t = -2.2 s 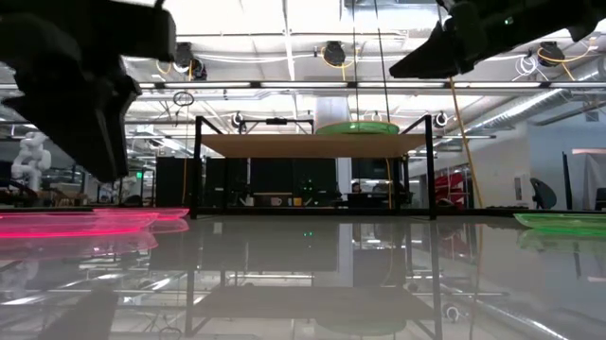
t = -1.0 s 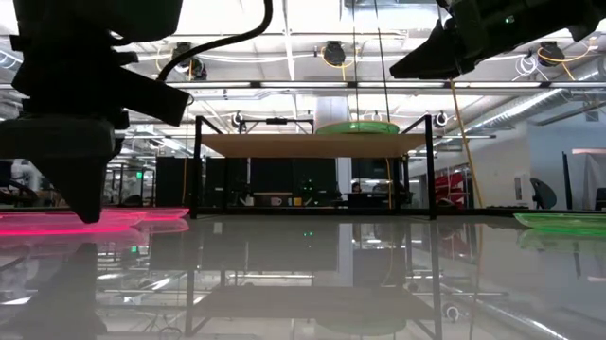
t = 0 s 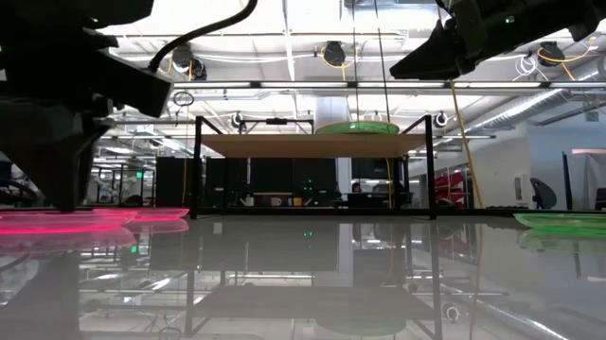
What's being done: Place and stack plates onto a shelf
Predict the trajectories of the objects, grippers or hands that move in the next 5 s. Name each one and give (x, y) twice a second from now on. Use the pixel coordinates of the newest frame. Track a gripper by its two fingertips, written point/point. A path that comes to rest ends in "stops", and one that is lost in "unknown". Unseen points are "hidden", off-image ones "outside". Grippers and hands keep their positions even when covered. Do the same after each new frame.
pink translucent plate: (44, 222) (41, 222) (38, 222) (120, 191) (276, 79) (343, 104) (352, 118) (357, 127) stops
robot's left gripper: (80, 196)/(70, 206) (100, 192)/(89, 210) (76, 212)/(68, 227) (102, 173)/(102, 173) (253, 78)/(253, 79) (323, 104)/(323, 105) (337, 96)/(335, 101) (324, 36)/(324, 42) outside outside outside
robot's right gripper: (393, 71)/(395, 76) (393, 71)/(395, 76) (393, 71)/(395, 76) (393, 69)/(394, 73) outside/(409, 6) (410, 1)/(411, 12) (409, 2)/(411, 12) (411, 22)/(412, 31) (420, 44)/(417, 55) (446, 88)/(442, 100) (482, 140)/(477, 153)

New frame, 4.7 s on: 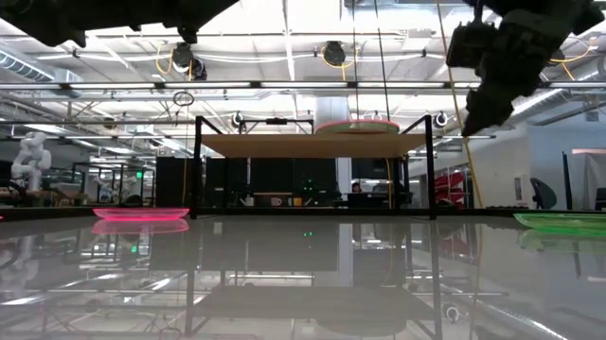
green translucent plate: (580, 223) (580, 223) (580, 223) (574, 223) (567, 222) (561, 222) (567, 223) stops
robot's left gripper: outside (241, 3)/outside (241, 3)/outside (241, 6)/outside (241, 6)/outside (241, 6)/outside (241, 9)/outside stops
robot's right gripper: (470, 123)/(465, 135) (485, 149)/(480, 160) (518, 169)/(515, 178) (540, 206)/(538, 211) (541, 215)/(540, 218) (494, 203)/(496, 208) (499, 205)/(503, 211) (500, 199)/(499, 207) (481, 187)/(480, 197) (464, 141)/(458, 153) (539, 130)/(525, 142)

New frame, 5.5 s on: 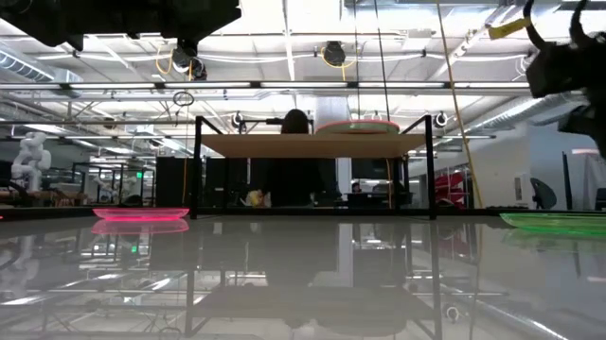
green translucent plate: (570, 223) (570, 223) (565, 223) (564, 223) (563, 223) (520, 187) (468, 143) (415, 99) (361, 94) (306, 100) (263, 107)
robot's left gripper: (242, 12)/(239, 2) (242, 14)/(239, 4) (242, 15)/(239, 5) (242, 15)/(239, 5) (242, 16)/(239, 6) (242, 16)/(239, 6) (242, 16)/(239, 6) (236, 10)/outside outside outside outside
robot's right gripper: outside outside outside outside outside outside (584, 146)/(584, 146) (467, 49)/(467, 49) (340, 21)/(340, 21) (298, 22)/(298, 22) (257, 87)/(257, 87)

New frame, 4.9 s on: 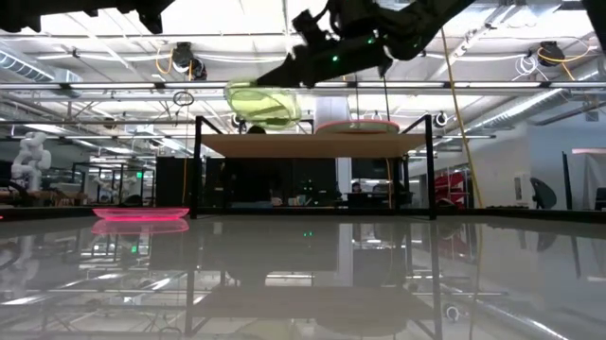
green translucent plate: (262, 104) (265, 119) (267, 131) stops
pink translucent plate: (141, 213) (141, 213) (141, 213) (141, 213) (141, 213) (141, 213) (132, 212) (147, 153) (205, 93) (262, 102) (267, 128)
robot's left gripper: outside outside outside (193, 88)/(194, 86) (162, 180)/(163, 185) (148, 211)/(149, 217) (150, 218)/(151, 220) (148, 161)/(148, 161) (219, 65)/(219, 65) (261, 102)/(261, 103) (262, 98)/(262, 104)
robot's right gripper: (260, 80)/(260, 80) (260, 114)/(260, 114) (260, 110)/(262, 111) (303, 1)/(302, 6) outside outside outside outside outside outside outside

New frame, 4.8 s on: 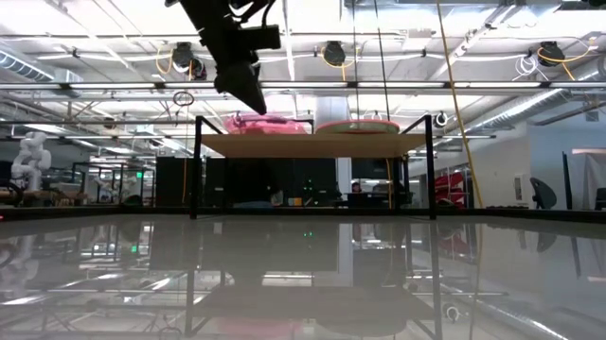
teal translucent plate: hidden hidden hidden hidden hidden hidden hidden (564, 166) (401, 85) (328, 43) (283, 51)
robot's left gripper: (264, 110)/(264, 113) (237, 27)/(241, 26) outside outside (203, 5)/outside (203, 9)/outside (203, 9)/outside (209, 15)/(208, 2) (210, 13)/outside (210, 8)/outside (209, 3)/outside
robot's right gripper: outside (430, 9)/(420, 18) outside/(422, 10) (508, 91)/(491, 104) outside outside outside (601, 176)/(601, 176) (397, 67)/(397, 67) (356, 53)/(356, 53) (315, 57)/(315, 57)

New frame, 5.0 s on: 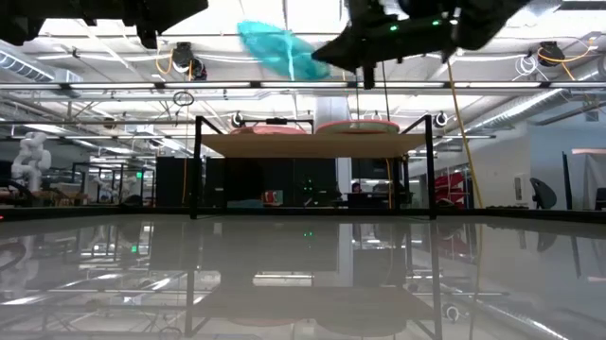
teal translucent plate: (283, 51) (267, 94) (274, 101) (273, 115) (271, 126) stops
robot's left gripper: (209, 3)/outside outside outside outside outside (212, 13)/(206, 1) (139, 99)/(125, 86) (95, 161)/(77, 154) (57, 201)/(35, 190) outside outside
robot's right gripper: (315, 57)/(315, 57) (297, 93)/(297, 93) (302, 110)/(302, 110) (302, 110)/(303, 113) (294, 74)/(297, 83) (313, 9)/(312, 20) (376, 20)/(372, 30) (425, 28)/(417, 38) stops

